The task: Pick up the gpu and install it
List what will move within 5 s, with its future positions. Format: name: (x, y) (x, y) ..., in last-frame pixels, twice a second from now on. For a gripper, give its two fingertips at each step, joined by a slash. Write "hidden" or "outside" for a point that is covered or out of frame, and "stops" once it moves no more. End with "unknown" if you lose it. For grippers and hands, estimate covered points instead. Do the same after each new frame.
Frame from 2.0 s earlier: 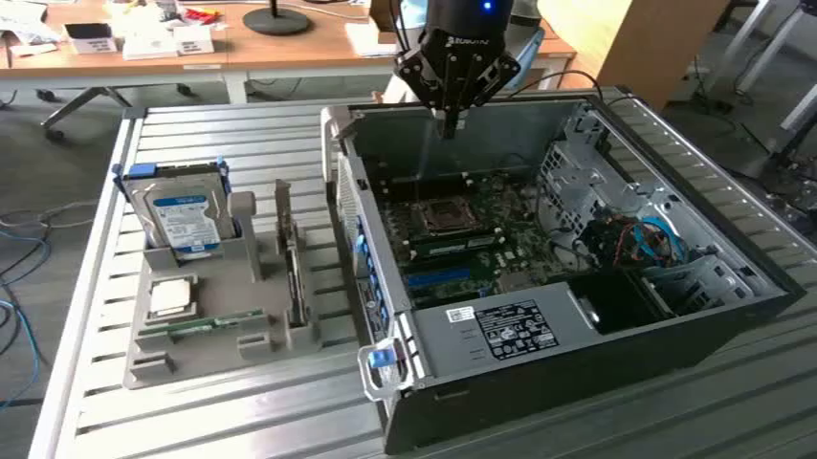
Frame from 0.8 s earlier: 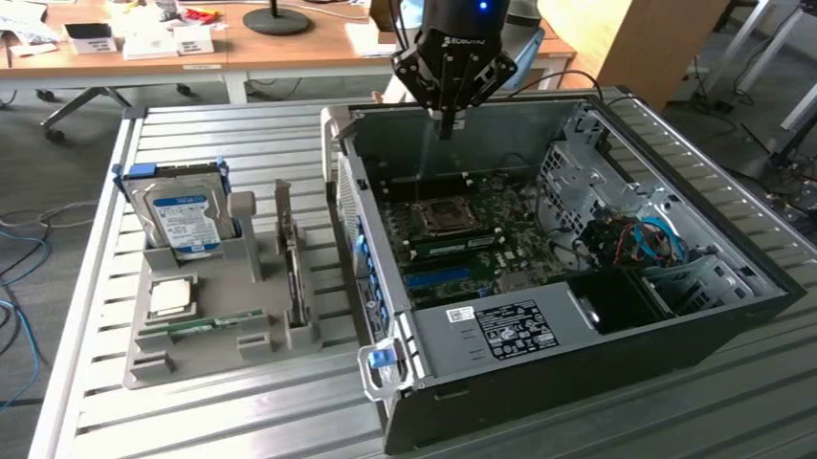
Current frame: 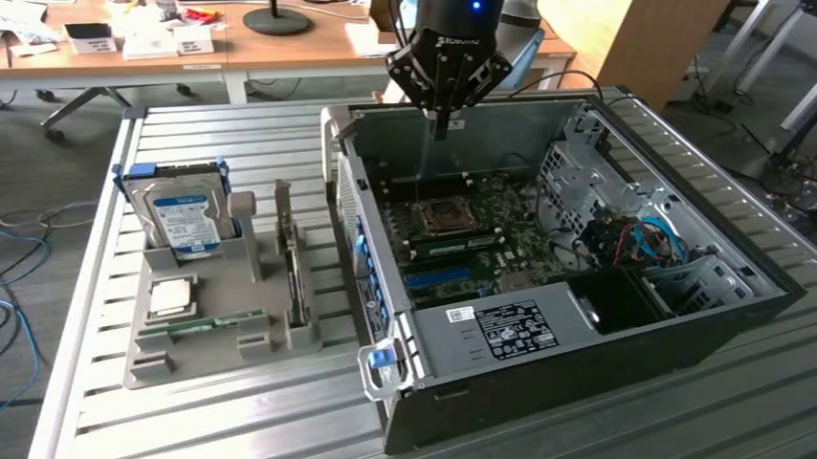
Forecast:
gripper: (437, 135)/(436, 135) (433, 135)/(432, 135) (427, 136)/(426, 136) (417, 137)/(417, 137) (407, 138)/(407, 138) (399, 139)/(399, 139) (395, 139)/(394, 139) (390, 139)/(390, 139) (386, 140)/(386, 140) (382, 140)/(382, 140) (379, 140)/(378, 141)

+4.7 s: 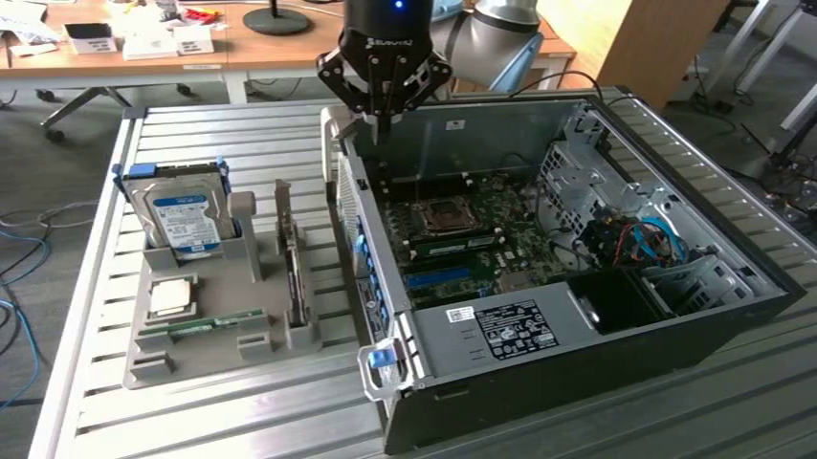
gripper: (381, 140)/(380, 140) (378, 141)/(377, 141) (377, 141)/(376, 141) (368, 142)/(367, 142) (354, 143)/(354, 143) (341, 145)/(340, 145) (329, 146)/(329, 146) (320, 147)/(319, 147) (311, 147)/(311, 148) (303, 148)/(302, 148) (296, 149)/(295, 149)

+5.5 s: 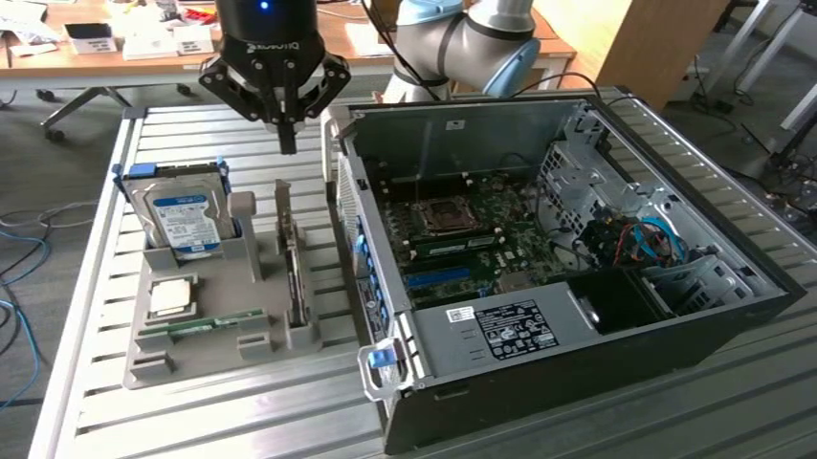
gripper: (289, 150)/(288, 150) (287, 150)/(286, 150) (282, 151)/(281, 151) (278, 152)/(278, 152) (277, 159)/(276, 159) (277, 167)/(277, 168) (276, 174)/(276, 174) (275, 180)/(274, 180) stops

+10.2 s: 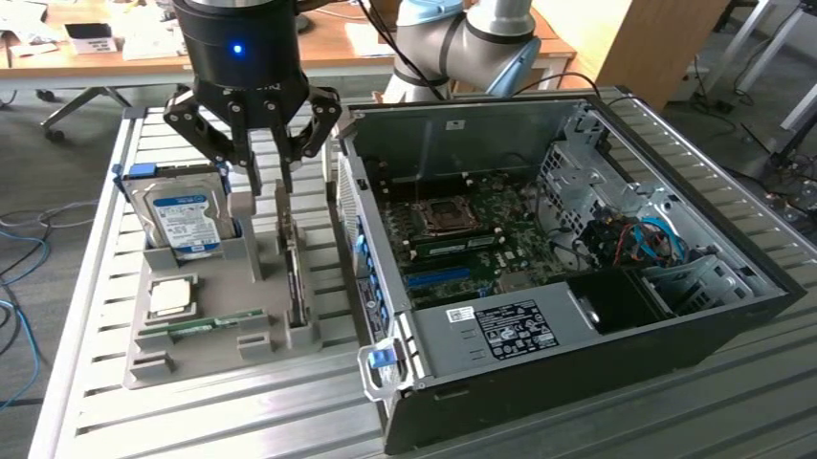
gripper: (287, 188)/(259, 191) (287, 191)/(259, 193) (288, 193)/(260, 196) (288, 196)/(260, 198) (288, 198)/(260, 200) stops

